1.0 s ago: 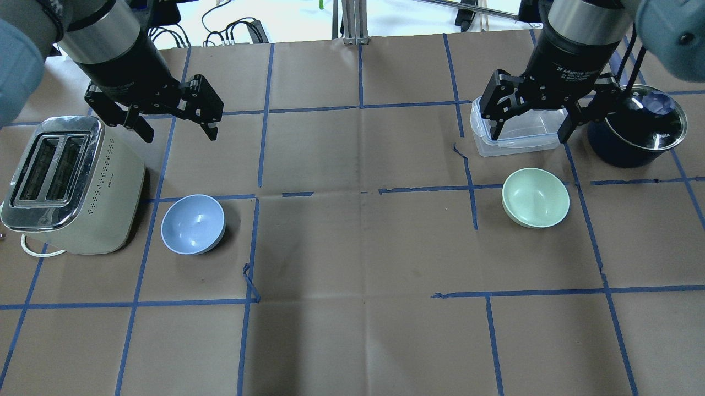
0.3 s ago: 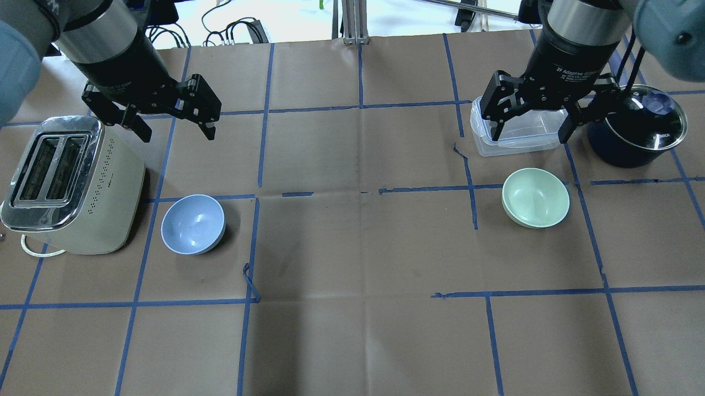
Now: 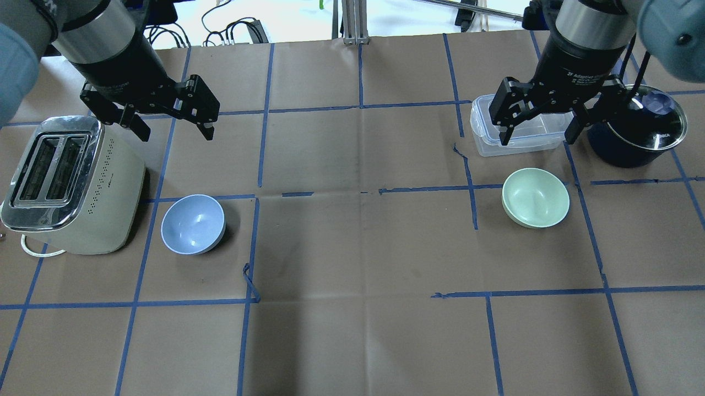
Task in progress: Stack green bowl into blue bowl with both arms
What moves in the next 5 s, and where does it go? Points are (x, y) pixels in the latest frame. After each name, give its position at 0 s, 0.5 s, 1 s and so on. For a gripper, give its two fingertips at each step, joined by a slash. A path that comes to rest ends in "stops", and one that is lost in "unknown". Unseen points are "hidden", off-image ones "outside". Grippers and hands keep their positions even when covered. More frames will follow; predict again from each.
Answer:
blue bowl: (193, 224) (193, 224) (193, 224) (193, 224) (193, 224) (202, 220) (234, 195) (299, 178) (351, 182) (361, 186) (365, 186)
green bowl: (535, 198) (535, 198) (535, 198) (535, 198) (535, 198) (536, 198) (541, 199) (552, 181) (565, 152) (566, 139) (554, 135)
robot's left gripper: (150, 136)/(209, 135) (159, 156)/(215, 154) (186, 187)/(233, 186) (201, 206)/(241, 205) (209, 216)/(241, 216) (220, 214)/(222, 214) (245, 188)/(247, 188) (328, 169)/(329, 169) (378, 180)/(380, 181) (370, 185)/(385, 190) (346, 166)/(385, 175)
robot's right gripper: (503, 141)/(561, 141) (569, 154)/(622, 153) (585, 172)/(633, 170) (562, 189)/(604, 187) (544, 211)/(583, 210) (544, 213)/(576, 212) (557, 208)/(562, 208) (572, 178)/(574, 178) (595, 147)/(597, 147) (598, 140)/(600, 140) (574, 138)/(577, 138)

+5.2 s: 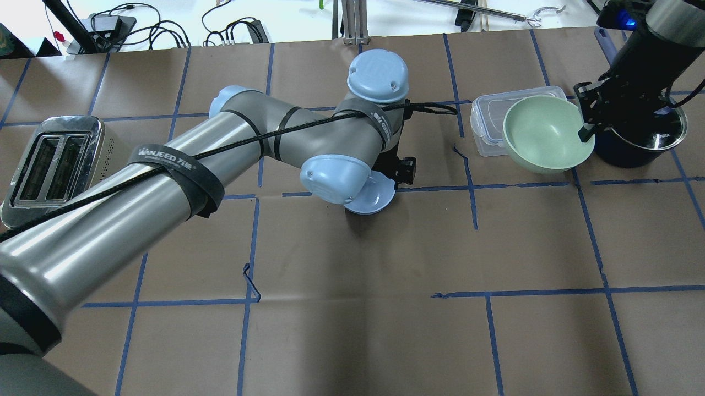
green bowl: (549, 134) (474, 135) (399, 135) (380, 144) (368, 155) (367, 172) (366, 180) stops
robot's left gripper: (328, 157)/(371, 165) (250, 146)/(302, 151) (168, 146)/(227, 148) (153, 148)/(213, 145) stops
robot's right gripper: (568, 138)/(570, 138) (520, 137)/(522, 137) (434, 142)/(436, 142) (399, 151)/(401, 152) (395, 166)/(396, 166) (384, 172)/(387, 173) (369, 159)/(402, 170) (386, 131)/(433, 141) (447, 121)/(504, 124) (484, 119)/(545, 122) (491, 125)/(552, 128)

